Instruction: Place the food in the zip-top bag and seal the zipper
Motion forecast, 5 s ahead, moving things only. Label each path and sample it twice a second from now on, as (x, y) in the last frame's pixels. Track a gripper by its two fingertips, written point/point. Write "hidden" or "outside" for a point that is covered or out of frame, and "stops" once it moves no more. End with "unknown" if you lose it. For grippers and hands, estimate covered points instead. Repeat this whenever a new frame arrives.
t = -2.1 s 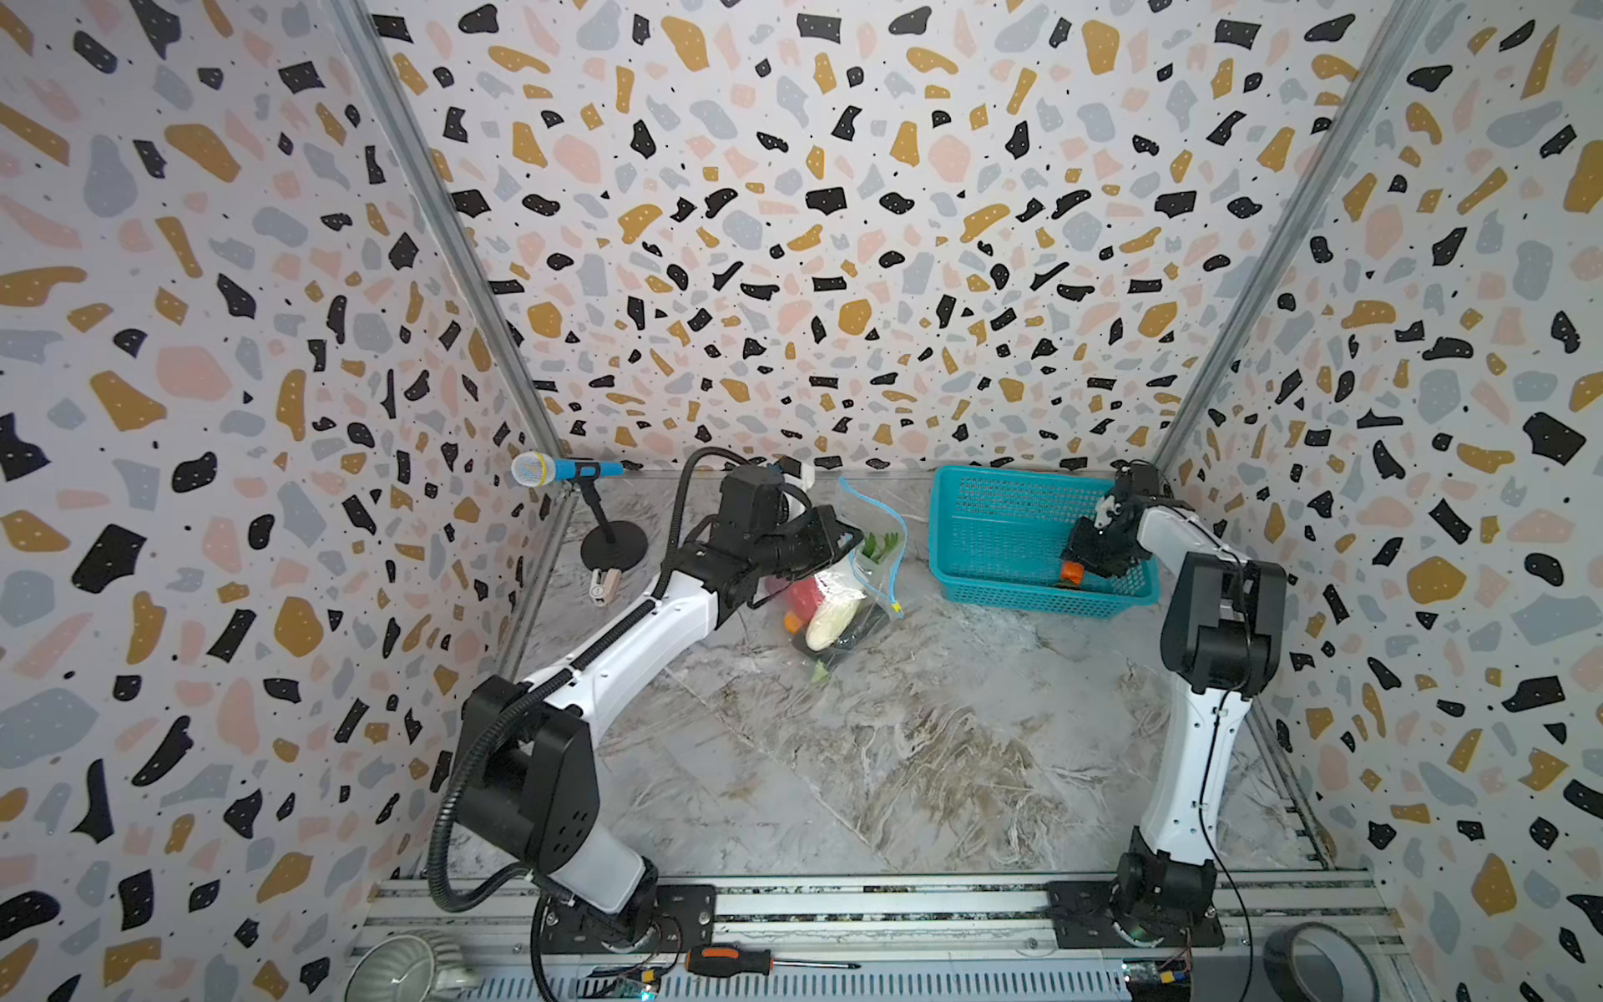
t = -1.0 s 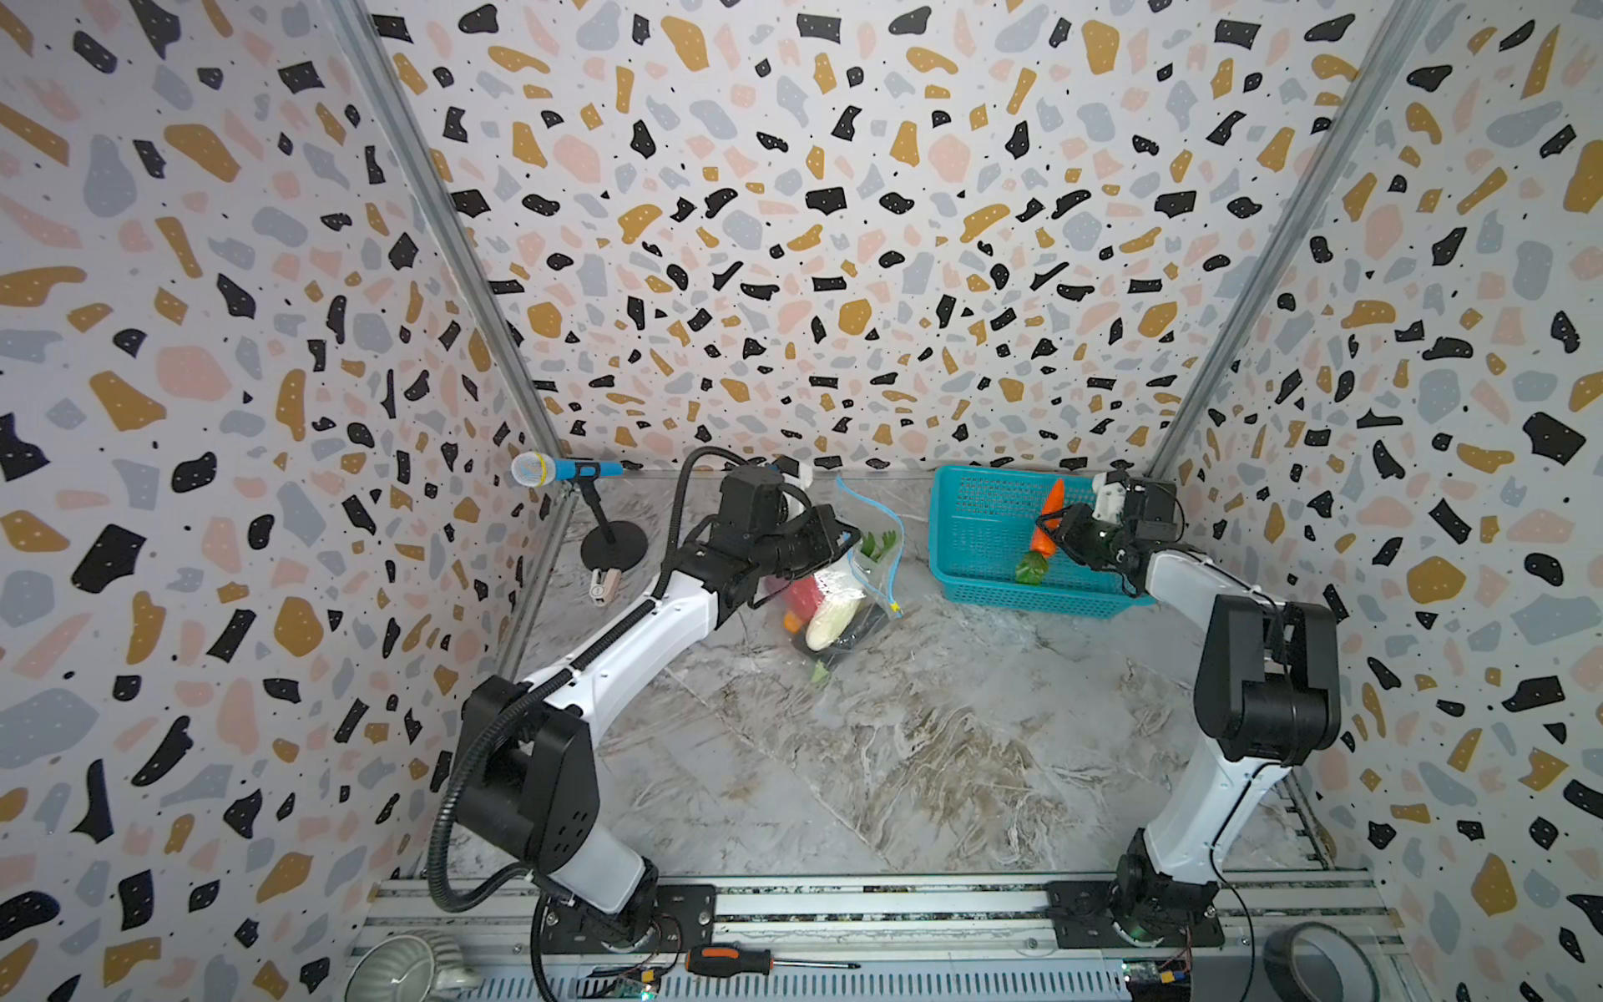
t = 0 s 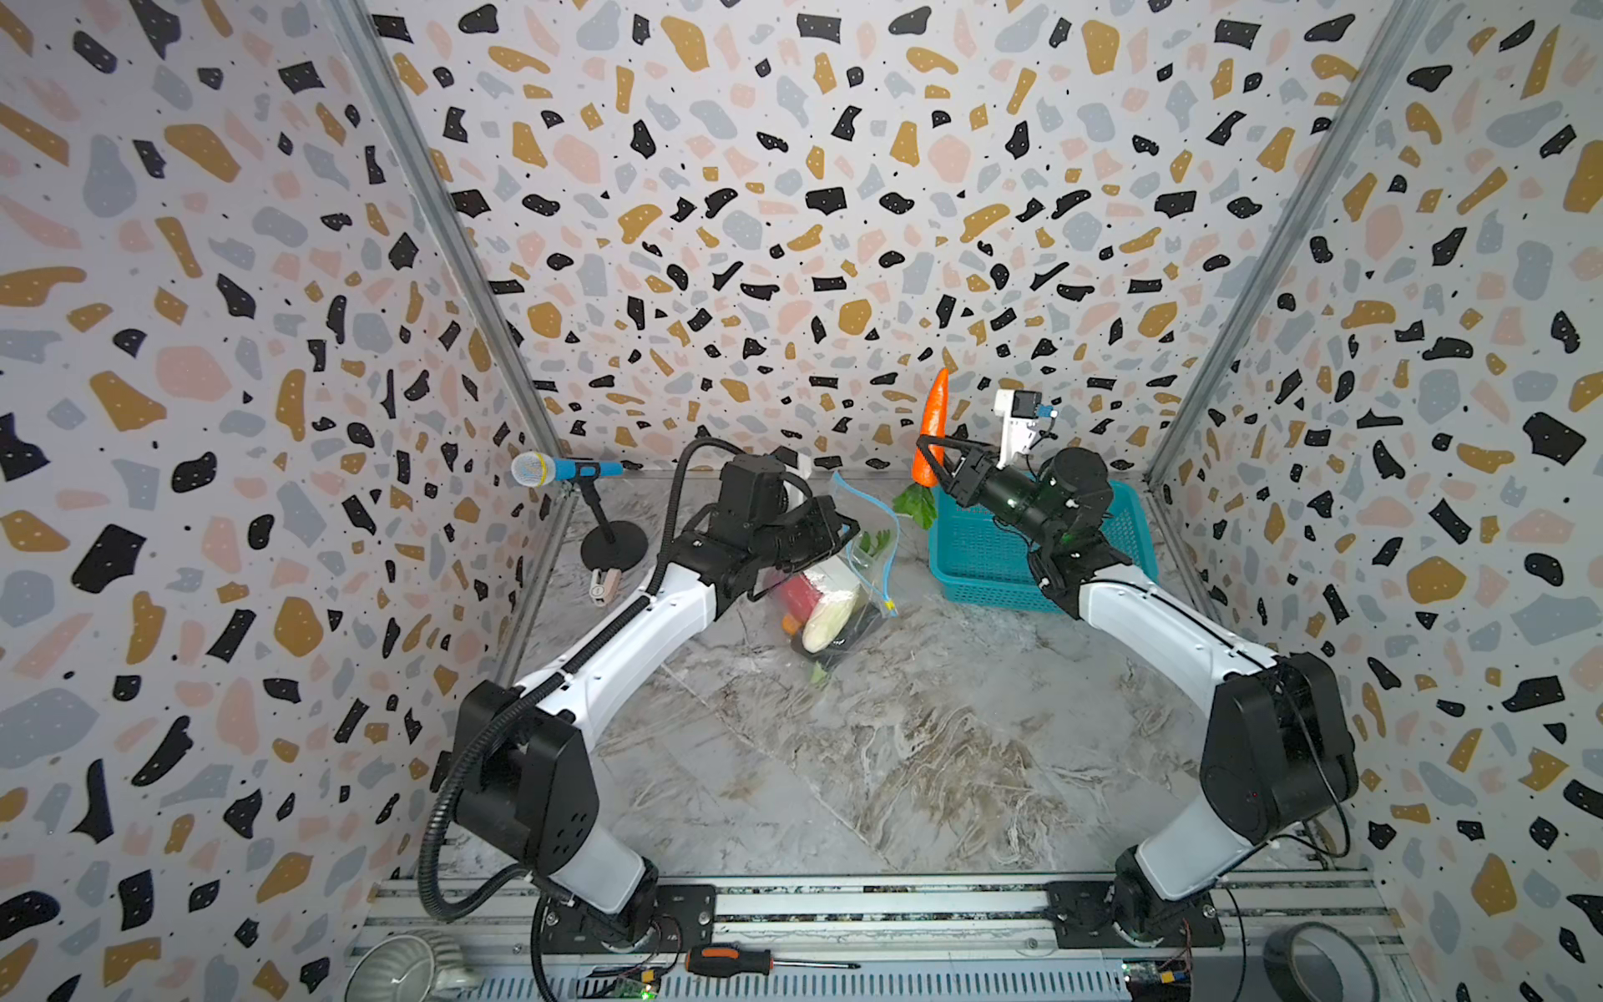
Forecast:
orange toy carrot: (929, 446) (895, 451) (866, 460) (855, 480) (855, 495) (851, 499) (847, 504) (847, 510) (848, 518) (854, 536) (852, 576)
robot's right gripper: (919, 439)/(928, 438) (875, 444)/(884, 441) (851, 459)/(862, 456) (845, 477)/(857, 474) (847, 496)/(859, 493) (841, 500)/(855, 497) (844, 500)/(861, 497) (853, 514)/(867, 511) (846, 529)/(859, 523) (851, 518)/(874, 510) (885, 518)/(906, 520)

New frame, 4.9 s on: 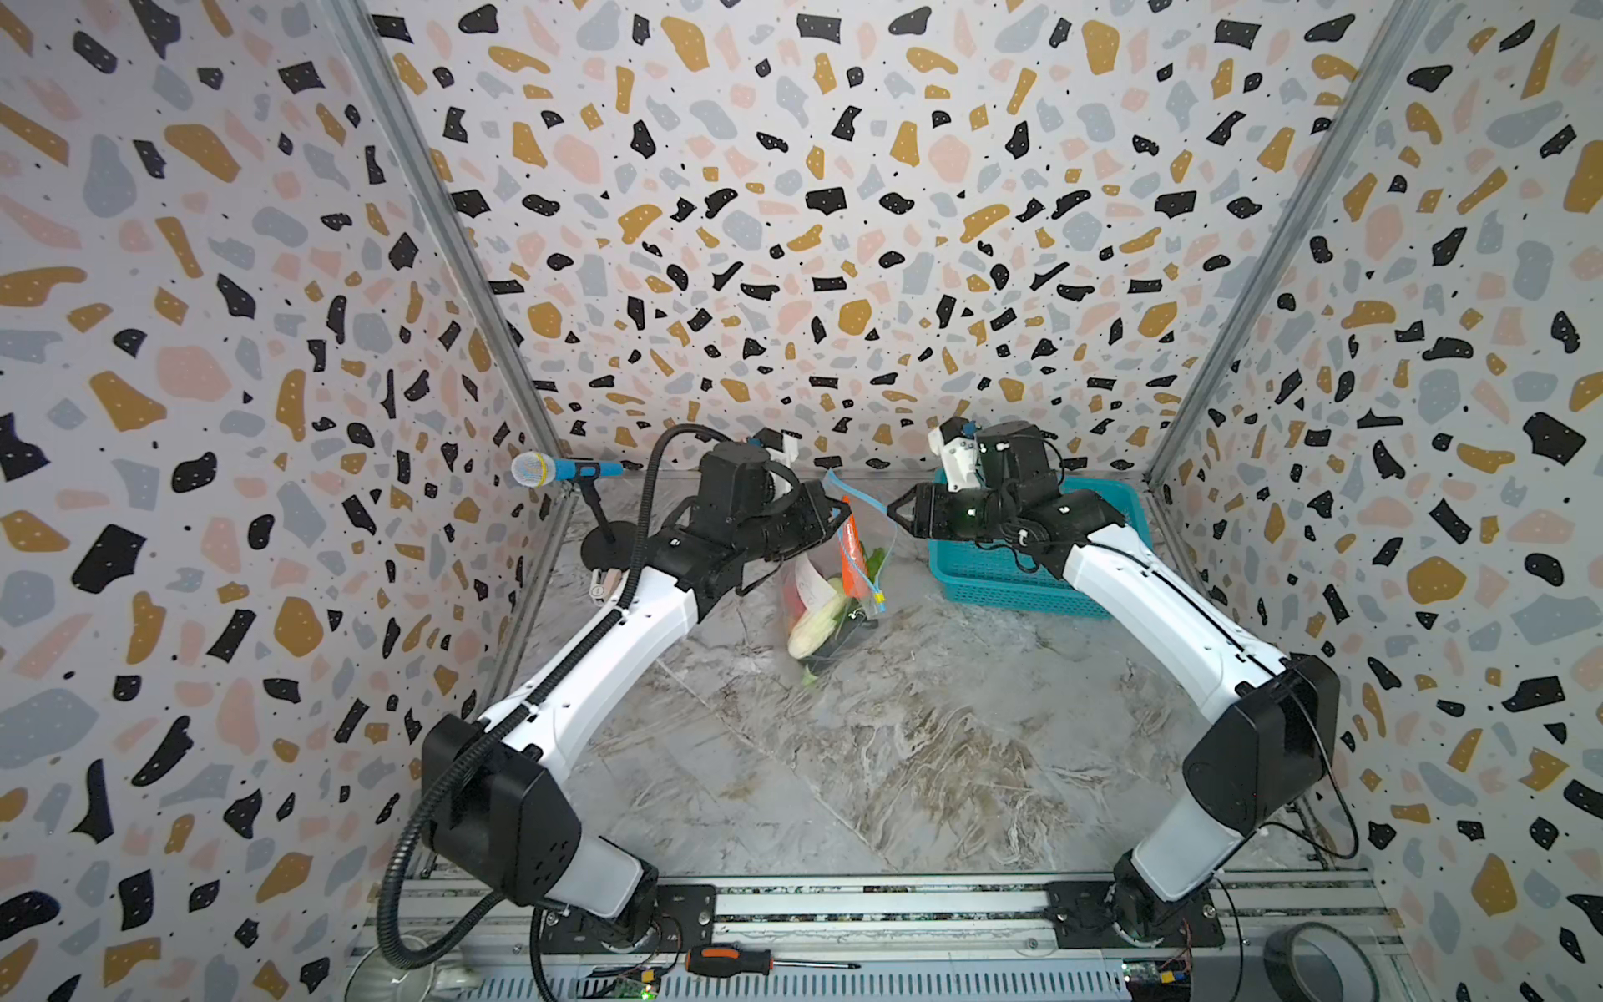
orange toy carrot: (854, 574) (843, 583) (838, 592) (835, 593) (833, 591) (837, 603) (831, 615) (826, 602) (811, 629) stops
clear zip-top bag with toy food: (832, 576) (832, 575) (836, 568) (839, 553) (834, 544) (833, 554) (828, 562) (824, 549) (804, 574) stops
robot's left gripper: (850, 508)/(850, 508) (850, 508)/(850, 508) (845, 513)/(845, 513) (831, 501)/(831, 501) (829, 504)/(829, 504) (826, 510)/(826, 510) (823, 536)/(823, 536) (819, 523)/(819, 523) (807, 546)/(807, 546) (811, 562)/(811, 562) (808, 545)/(808, 545)
robot's right gripper: (887, 511)/(911, 513) (873, 526)/(881, 526) (851, 501)/(852, 501) (835, 471)/(835, 471) (828, 467)/(829, 467) (827, 459)/(827, 459) (825, 484)/(825, 484) (818, 454)/(818, 454) (802, 486)/(803, 486) (794, 479)/(811, 476) (886, 546)/(907, 509)

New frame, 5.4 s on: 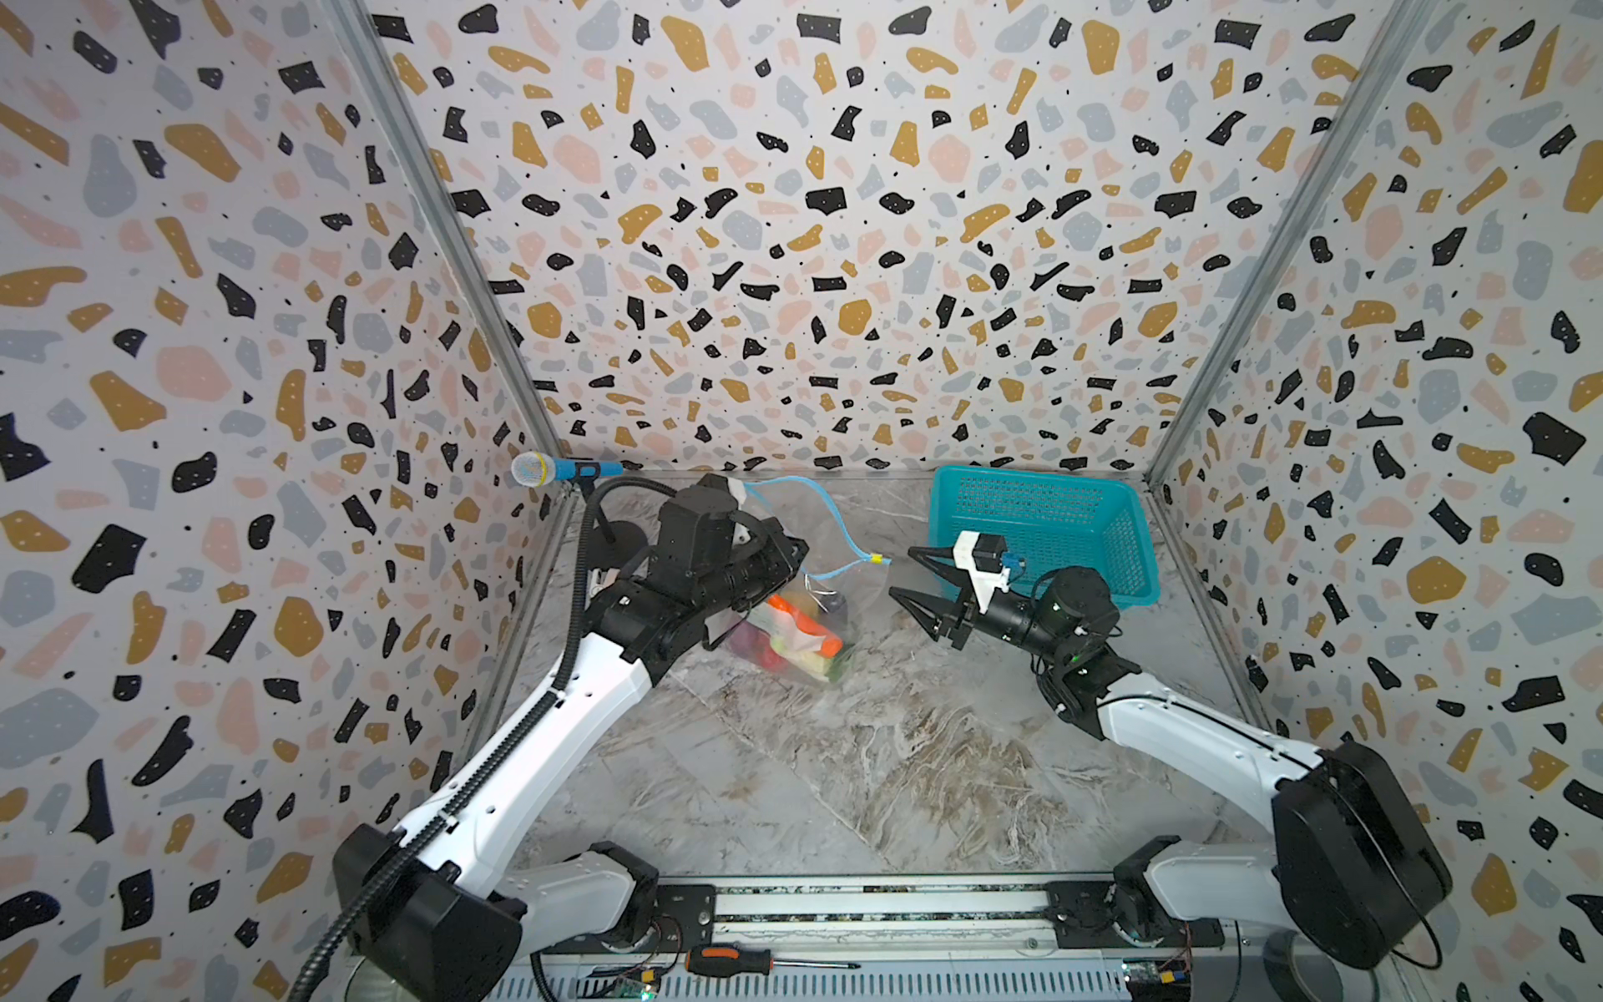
orange toy carrot: (806, 629) (806, 628) (806, 627) (806, 626) (829, 626) (848, 625) (854, 619) (858, 616) stops
clear zip-top bag with toy food: (794, 581) (792, 582) (791, 583) (789, 584) (811, 589) (829, 593) stops
robot's left gripper: (809, 545)/(809, 545) (809, 545)/(809, 545) (808, 545)/(808, 545) (767, 523)/(792, 512) (780, 476)/(813, 482) (848, 492)/(878, 517) (857, 486)/(886, 516) (874, 483)/(895, 507) (877, 489)/(893, 507) stops
robot's right gripper: (892, 587)/(910, 552) (877, 577)/(884, 557) (870, 566)/(870, 566) (855, 552)/(855, 552) (855, 544)/(855, 544) (873, 517)/(873, 517) stops

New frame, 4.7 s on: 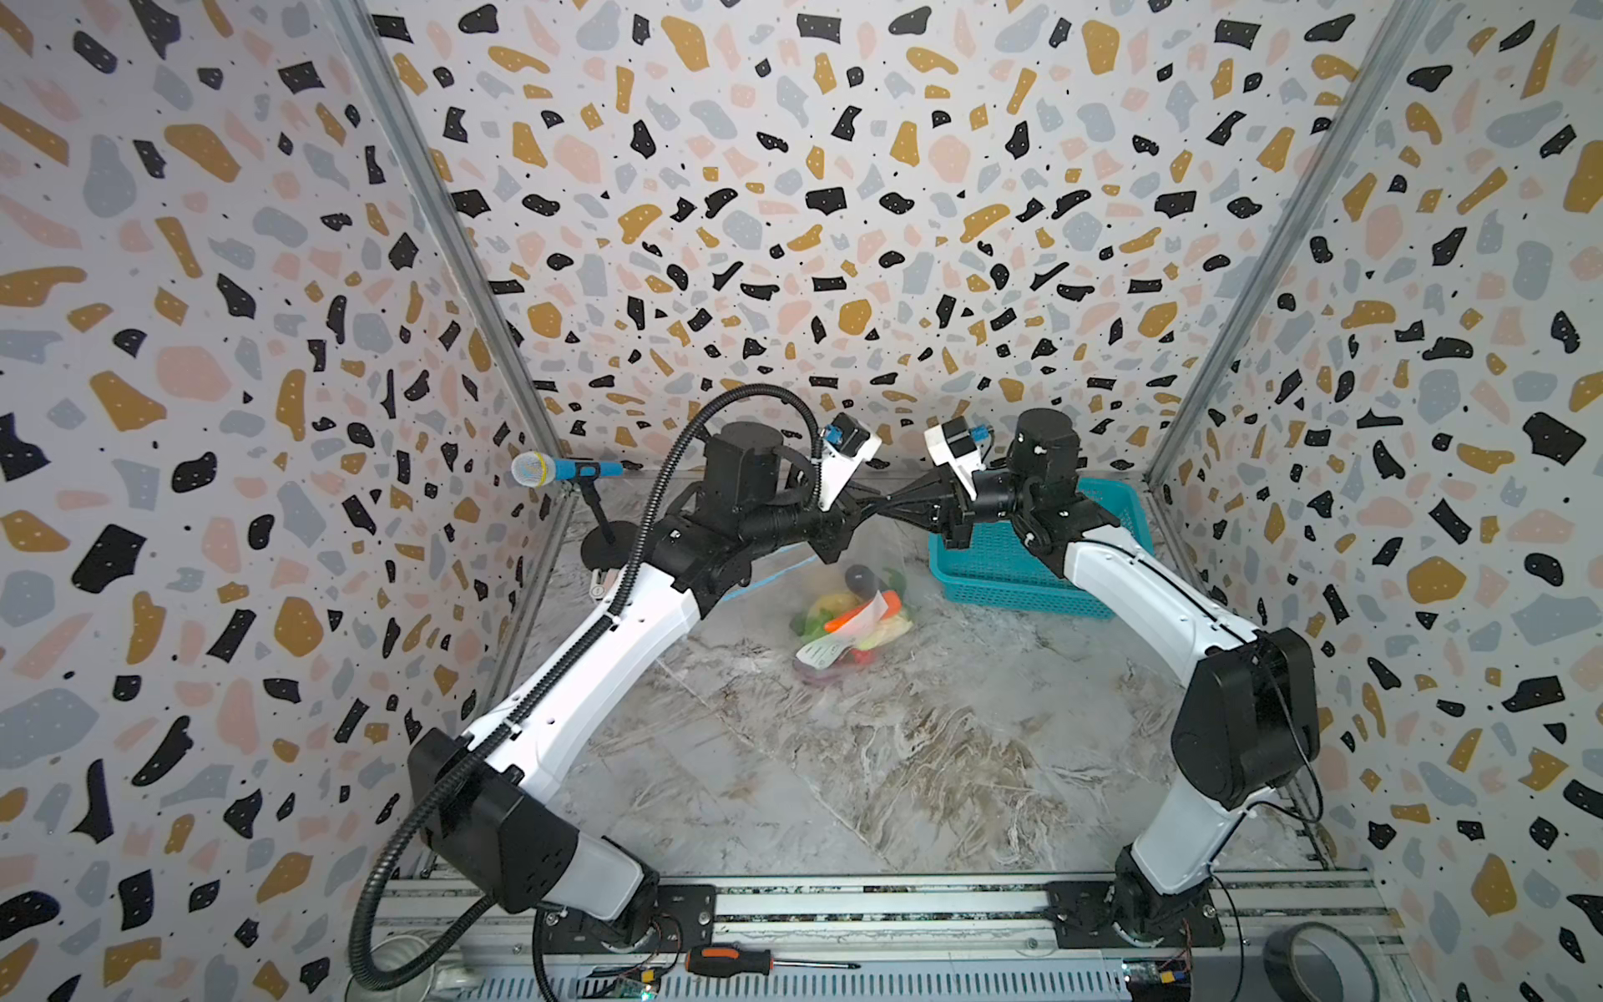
robot's left gripper: (882, 497)/(885, 500) (878, 499)/(881, 502) (870, 506)/(873, 509) (862, 512)/(865, 515) (854, 524)/(857, 527) (857, 529)/(860, 532) (855, 530)/(858, 533) (841, 539)/(844, 542) (828, 548)/(831, 551) (813, 563)/(816, 566) (797, 574)/(800, 577)

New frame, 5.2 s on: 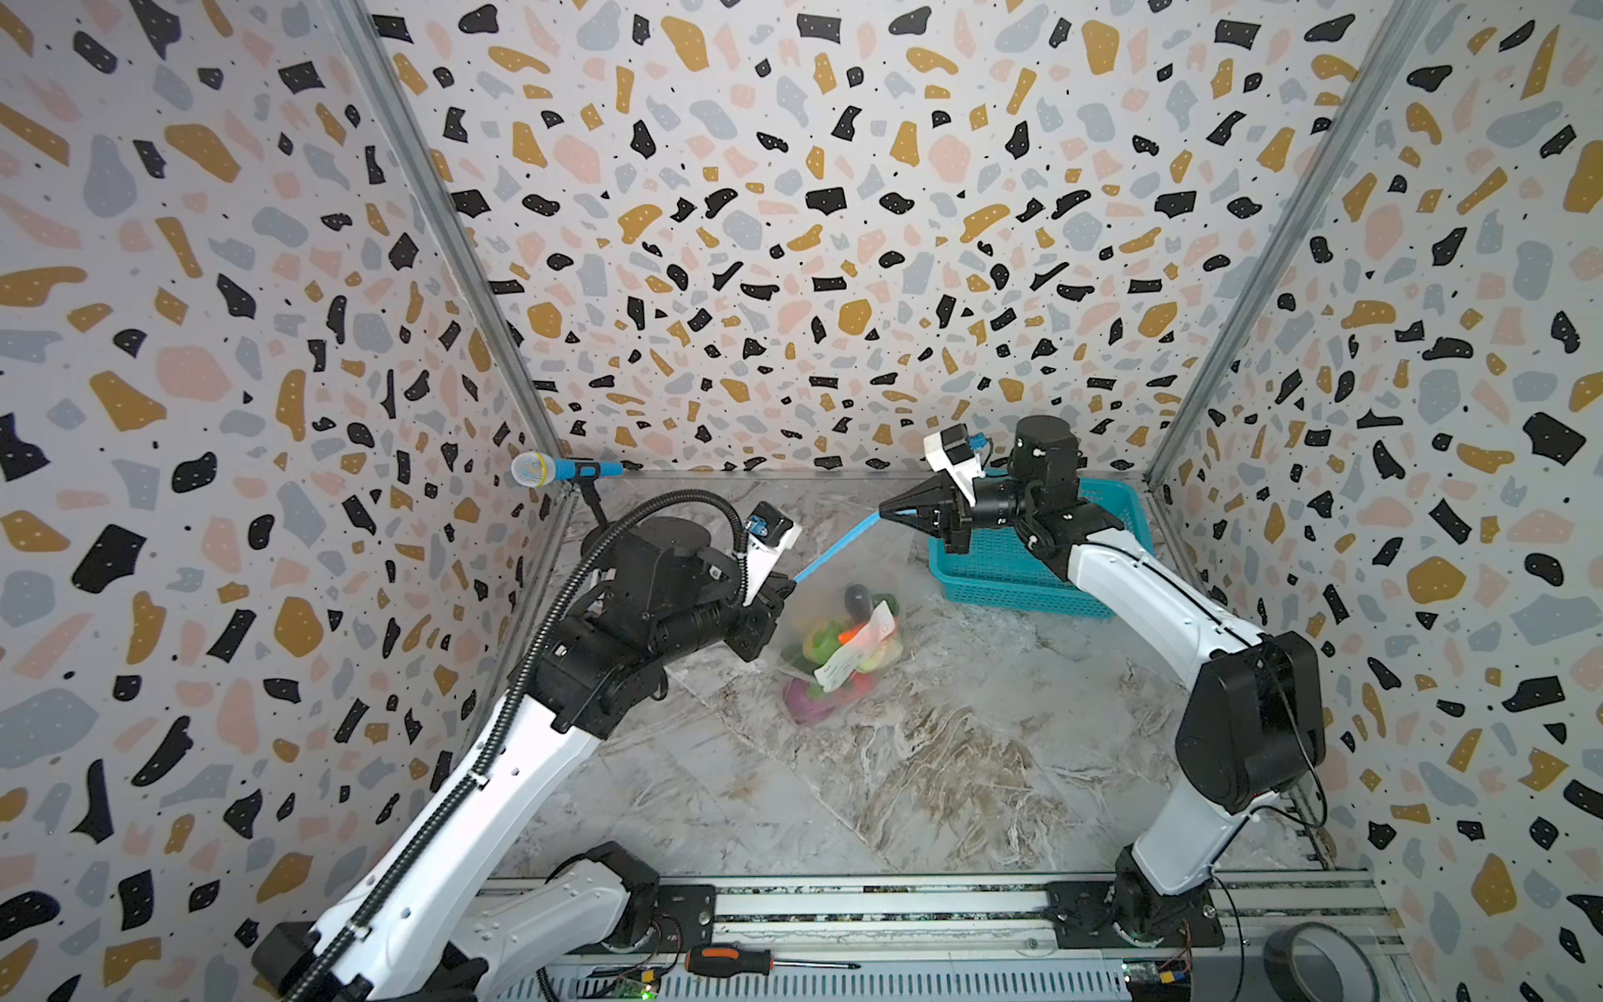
robot's left gripper: (791, 578)/(794, 581) (777, 591)/(780, 593) (762, 601)/(766, 604) (757, 603)/(778, 617) (824, 515)/(855, 535) (833, 522)/(852, 533) (837, 525)/(846, 531) (836, 524)/(839, 526) stops
robot's right gripper: (882, 508)/(882, 508) (885, 508)/(885, 507) (888, 506)/(888, 505) (887, 498)/(887, 497) (880, 499)/(880, 499) (876, 496)/(876, 495) (877, 495)/(877, 495) (876, 501)/(877, 501) (880, 511)/(882, 489) (903, 560)/(916, 535) (886, 611)/(900, 577)

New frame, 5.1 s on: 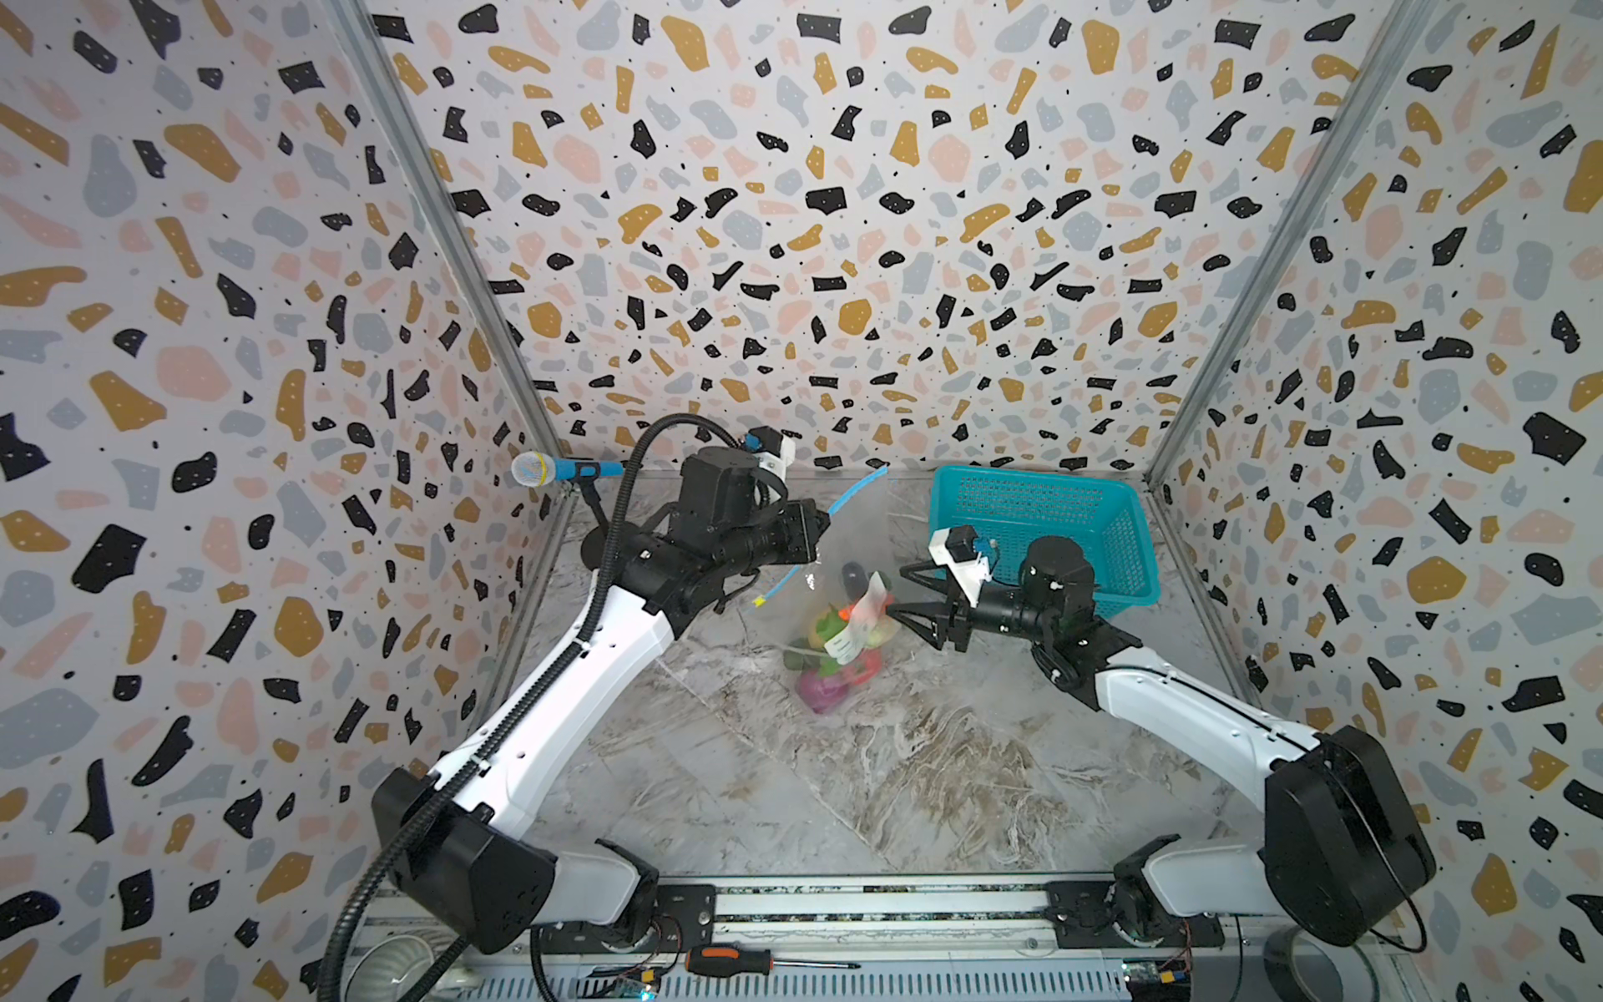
orange toy carrot: (852, 619) (882, 620) (921, 630) (955, 642) (957, 644) (957, 642) (957, 641) (957, 641) (958, 641) (969, 640) (994, 636)
clear zip-top bag with toy food: (832, 596) (867, 601) (904, 615) (932, 631) (932, 631) (932, 630) (932, 627) (932, 626) (933, 626) (946, 628) (977, 634)
teal plastic basket: (1042, 539) (1042, 539) (1042, 539) (1042, 539) (1042, 534) (1039, 523) (1035, 514) (1033, 506) (1031, 499) stops
robot's left gripper: (831, 518)/(831, 518) (874, 512)/(874, 512) (927, 531)/(927, 531) (957, 548)/(957, 548) (958, 548)/(958, 548) (961, 550)/(961, 550) (961, 547)/(961, 547) (963, 544)/(963, 544) (963, 543)/(963, 543) (969, 544)/(969, 544) (1059, 557)/(1059, 557)
robot's right gripper: (886, 609)/(900, 574) (926, 578)/(947, 546) (992, 572)/(1020, 566) (1021, 600)/(1047, 617) (1008, 583)/(1036, 603) (1015, 562)/(1044, 581) (1015, 545)/(1043, 564) (1014, 541)/(1043, 560) (1009, 528)/(1038, 546) (1019, 537)/(1050, 555) (1087, 547)/(1123, 573)

